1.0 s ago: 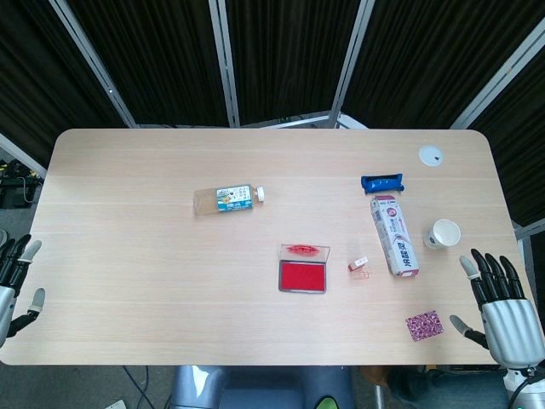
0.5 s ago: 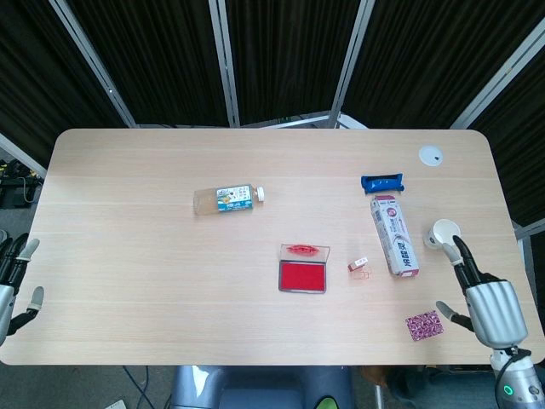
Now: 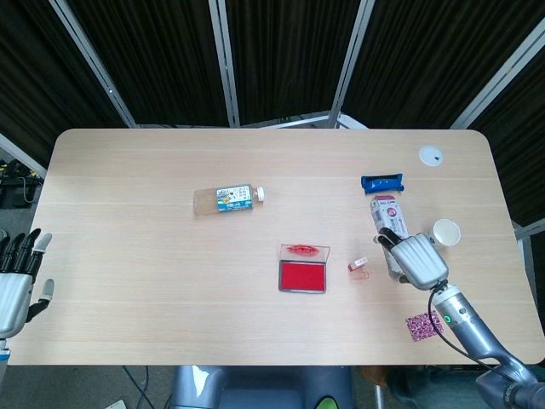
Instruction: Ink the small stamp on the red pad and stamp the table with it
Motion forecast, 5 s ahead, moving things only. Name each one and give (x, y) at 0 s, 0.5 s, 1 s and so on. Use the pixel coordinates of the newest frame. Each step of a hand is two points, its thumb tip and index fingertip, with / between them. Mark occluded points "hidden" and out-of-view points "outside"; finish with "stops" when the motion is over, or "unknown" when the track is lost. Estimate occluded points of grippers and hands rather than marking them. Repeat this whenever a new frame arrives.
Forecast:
small white and red stamp: (358, 264) (358, 264) (358, 264) (358, 264) (355, 265) (341, 268) (317, 273) (301, 276) (301, 274) (304, 273) (311, 262)
left robot hand: (50, 281)/(49, 235) (55, 278)/(56, 233) stops
right robot hand: (393, 273)/(376, 239) (370, 268)/(358, 250) (363, 268)/(353, 255) (360, 268)/(351, 256) (357, 267)/(349, 256) (343, 268)/(336, 258) (318, 275)/(308, 266) (303, 278)/(290, 269) (302, 277)/(291, 267) (305, 277)/(293, 267) (314, 267)/(304, 255)

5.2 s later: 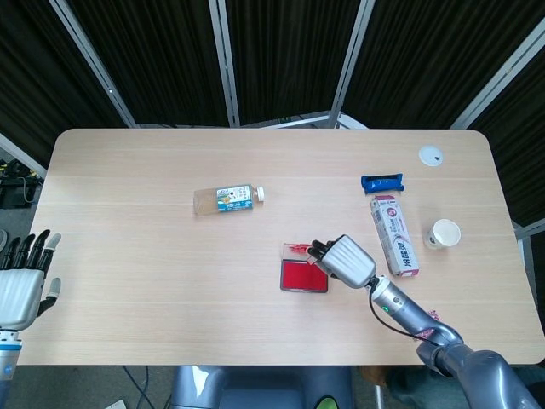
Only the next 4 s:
small white and red stamp: (314, 258) (353, 256) (358, 259) (353, 259) stops
left robot hand: (57, 279)/(59, 235) (60, 281)/(63, 237) (60, 281)/(63, 237) (61, 281)/(64, 237) (61, 282)/(65, 238) (62, 282)/(65, 238) (62, 282)/(64, 238) (60, 287)/(60, 238) (63, 302)/(53, 241)
right robot hand: (318, 262)/(308, 251) (355, 260)/(346, 250) (359, 262)/(351, 252) (361, 264)/(352, 253) (359, 260)/(351, 247) (357, 260)/(347, 245) (362, 261)/(351, 241) (388, 272)/(378, 235) (429, 303)/(440, 243)

